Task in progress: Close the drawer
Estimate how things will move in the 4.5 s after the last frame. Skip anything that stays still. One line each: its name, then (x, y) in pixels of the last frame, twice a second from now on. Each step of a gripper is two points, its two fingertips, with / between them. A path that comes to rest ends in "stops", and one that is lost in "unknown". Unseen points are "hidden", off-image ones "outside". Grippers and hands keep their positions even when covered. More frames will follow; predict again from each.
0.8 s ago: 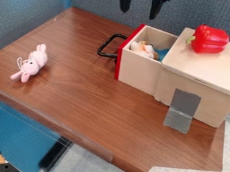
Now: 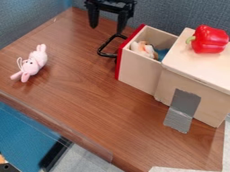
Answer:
wooden drawer with red front: (149, 60) (149, 60) (154, 62) (159, 64) (164, 66) (174, 70) (185, 75) (189, 76) (193, 78) (193, 78)
black robot gripper: (93, 28)/(119, 33) (90, 41)/(113, 44) (96, 48)/(114, 51) (105, 55)/(116, 57) (113, 62)/(119, 63) (124, 67)/(128, 68) (134, 69)/(139, 70) (137, 69)/(144, 70) (136, 68)/(158, 73) (130, 59)/(154, 63)

